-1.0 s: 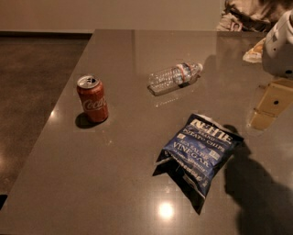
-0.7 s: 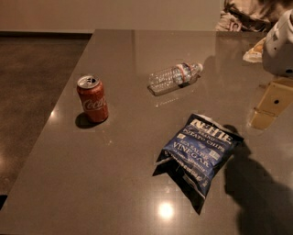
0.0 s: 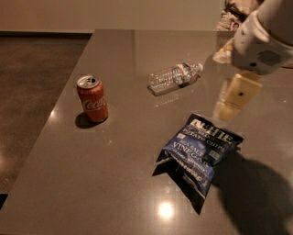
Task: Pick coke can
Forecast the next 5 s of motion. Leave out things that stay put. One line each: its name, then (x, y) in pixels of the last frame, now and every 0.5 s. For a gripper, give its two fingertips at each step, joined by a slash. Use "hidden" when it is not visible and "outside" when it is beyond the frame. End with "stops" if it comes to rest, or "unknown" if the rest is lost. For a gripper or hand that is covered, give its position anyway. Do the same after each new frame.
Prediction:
red coke can: (93, 99) (93, 99) (93, 99) (93, 99) (93, 99) (93, 99) (93, 99) (93, 99) (92, 100) (90, 90) (88, 66)
robot gripper: (219, 124)/(214, 58) (180, 118)/(180, 58) (141, 110)/(150, 56) (114, 107)/(130, 59) (96, 108)/(116, 62) (81, 112)/(104, 69) (74, 115)/(97, 73) (74, 109)/(88, 82) (77, 104)/(85, 87) (75, 94)/(83, 77) (70, 71)/(80, 52)

